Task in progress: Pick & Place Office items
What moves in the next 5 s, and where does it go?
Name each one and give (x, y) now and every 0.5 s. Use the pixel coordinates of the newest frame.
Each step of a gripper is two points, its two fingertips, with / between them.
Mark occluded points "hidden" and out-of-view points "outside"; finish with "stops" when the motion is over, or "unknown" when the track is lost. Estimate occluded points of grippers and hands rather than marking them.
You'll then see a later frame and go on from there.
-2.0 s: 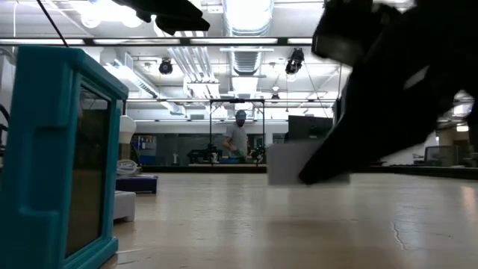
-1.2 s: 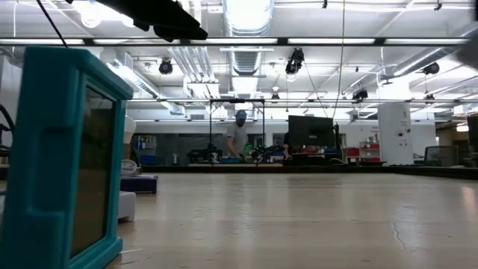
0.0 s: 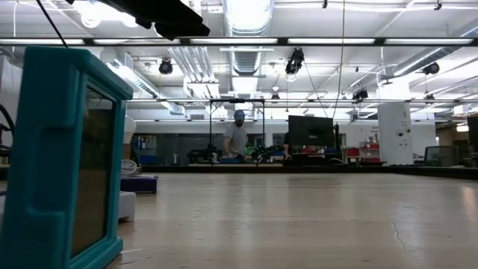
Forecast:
robot's left gripper: (209, 32)/(201, 22) (209, 32)/(201, 22) (209, 32)/(201, 22) (209, 32)/(201, 22) (209, 31)/(201, 22) (209, 32)/(201, 22) (190, 34)/(178, 26) (151, 26)/(135, 14) (132, 49)/(111, 37) stops

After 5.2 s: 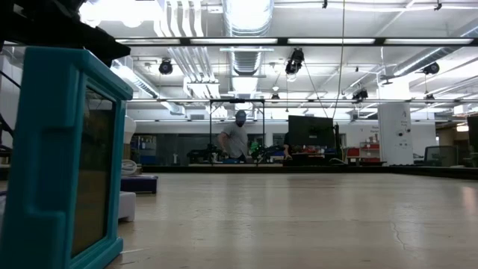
robot's right gripper: outside outside outside/(171, 2) outside outside outside/(188, 28) outside/(209, 31) (236, 30)/(248, 100) (249, 105)/(242, 118) (242, 188)/(231, 173) (194, 222)/(197, 195)

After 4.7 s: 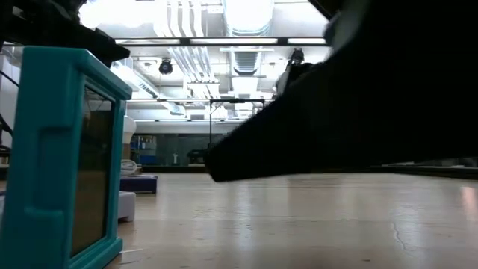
teal digital timer: (65, 161) (65, 161) (65, 161) (65, 161) (65, 161) (68, 163) (69, 164) (66, 163) (57, 160) (78, 161) (168, 125)
robot's right gripper: (210, 171)/(210, 166) (173, 248)/(186, 208) (165, 256)/(181, 224) (131, 264)/(156, 225) outside/(124, 227) (41, 222)/(104, 201) outside/(79, 180) outside/(60, 185) outside/(50, 197) outside/(52, 200) (122, 133)/(144, 150)

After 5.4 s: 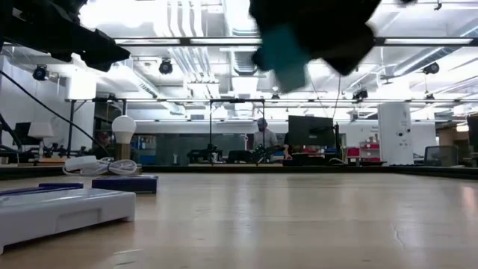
robot's right gripper: (255, 24)/(256, 63) outside/(443, 25) outside outside outside outside outside outside outside (274, 19)/(288, 28) (218, 47)/(223, 56)

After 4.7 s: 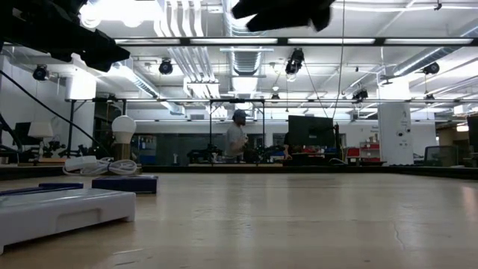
flat dark blue box: (125, 185) (125, 185) (125, 185) (125, 185) (124, 185) (124, 185) (123, 185) (126, 177) (170, 118) hidden hidden
robot's right gripper: (234, 17)/(248, 31) (219, 79)/(221, 84) (197, 144)/(201, 143) (160, 162)/(167, 159) (140, 180)/(149, 176) (130, 190)/(141, 186) (132, 190)/(139, 187) (132, 187)/(139, 184) (167, 115)/(173, 120) (256, 71)/(262, 86) (358, 39)/(368, 61)

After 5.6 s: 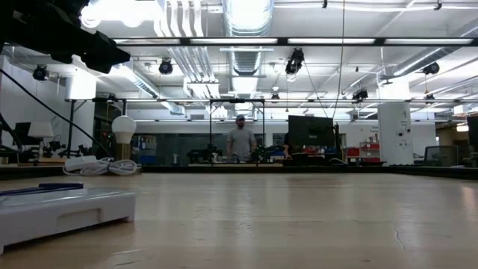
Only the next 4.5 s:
robot's right gripper: outside outside outside outside outside outside outside (255, 37)/(276, 43) (196, 43)/(198, 57) (206, 98)/(188, 101)

